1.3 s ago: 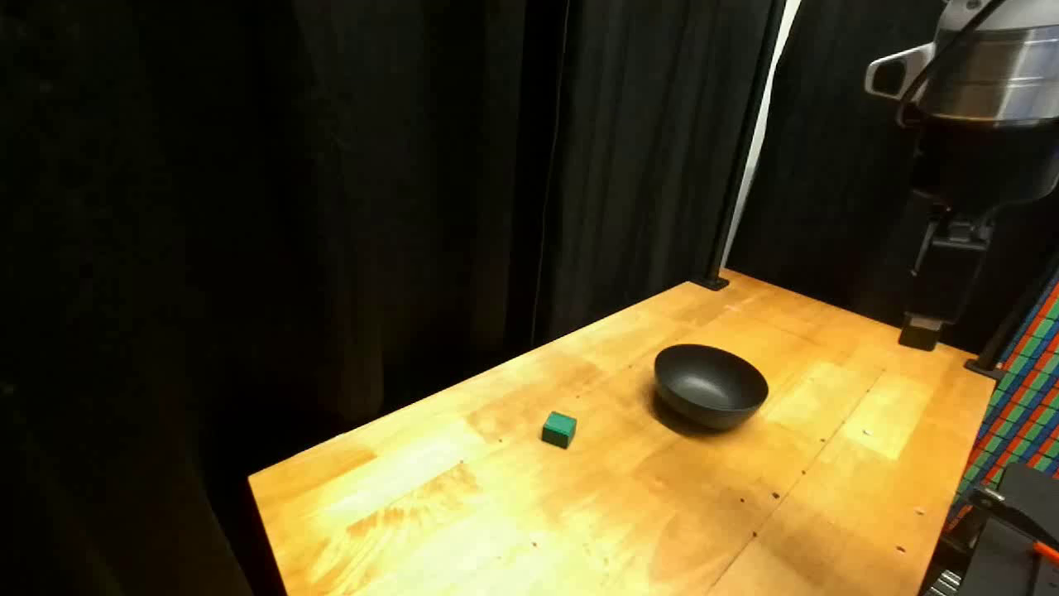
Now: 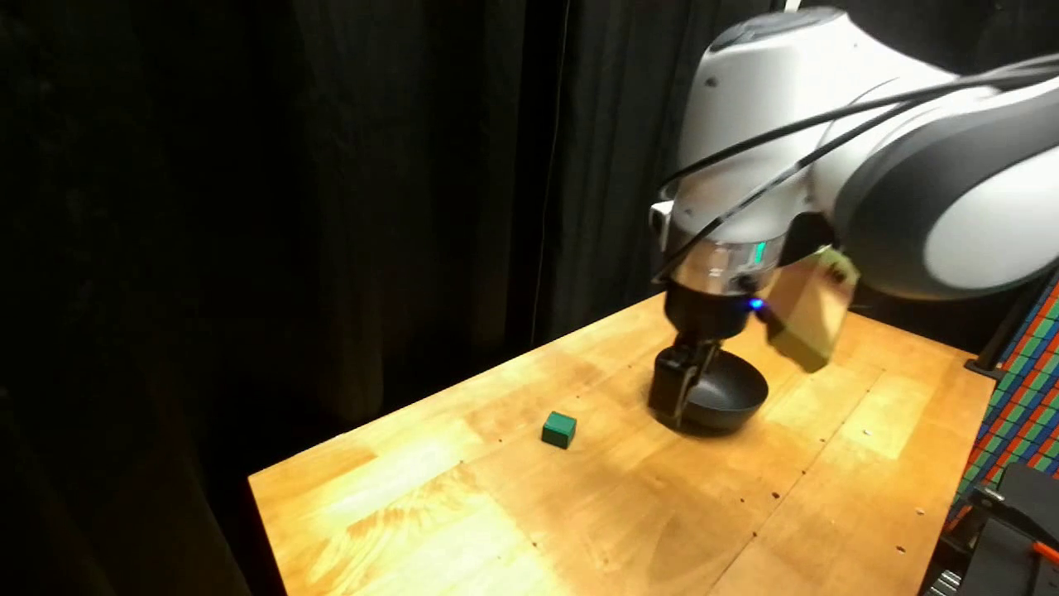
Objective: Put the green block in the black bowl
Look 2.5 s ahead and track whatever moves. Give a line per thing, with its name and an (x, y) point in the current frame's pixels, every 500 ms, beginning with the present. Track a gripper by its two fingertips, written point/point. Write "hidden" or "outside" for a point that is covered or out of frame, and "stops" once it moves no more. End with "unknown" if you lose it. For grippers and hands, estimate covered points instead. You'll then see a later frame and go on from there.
green block: (559, 430) (559, 430) (559, 430) (559, 432) (594, 402) (629, 371)
gripper: (699, 371)/(668, 421) (628, 392)/(592, 435) (593, 409)/(555, 446) (569, 421)/(543, 446) (588, 415)/(570, 432) (689, 327)/(669, 343)

